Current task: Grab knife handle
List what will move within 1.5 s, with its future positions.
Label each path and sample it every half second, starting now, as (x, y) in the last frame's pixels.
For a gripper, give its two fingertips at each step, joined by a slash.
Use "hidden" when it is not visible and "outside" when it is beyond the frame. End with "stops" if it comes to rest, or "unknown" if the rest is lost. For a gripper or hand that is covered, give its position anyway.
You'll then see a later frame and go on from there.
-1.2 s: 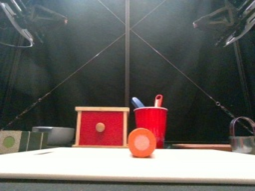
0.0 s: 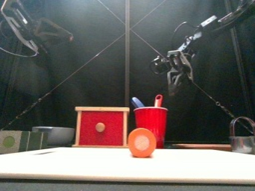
robot's left gripper: (67, 36)/(67, 36) (66, 39)/(66, 39) (66, 41)/(66, 41) (65, 43)/(65, 43)
robot's right gripper: (170, 91)/(170, 91) (156, 90)/(162, 100) (155, 95)/(160, 105) (158, 98)/(158, 98)

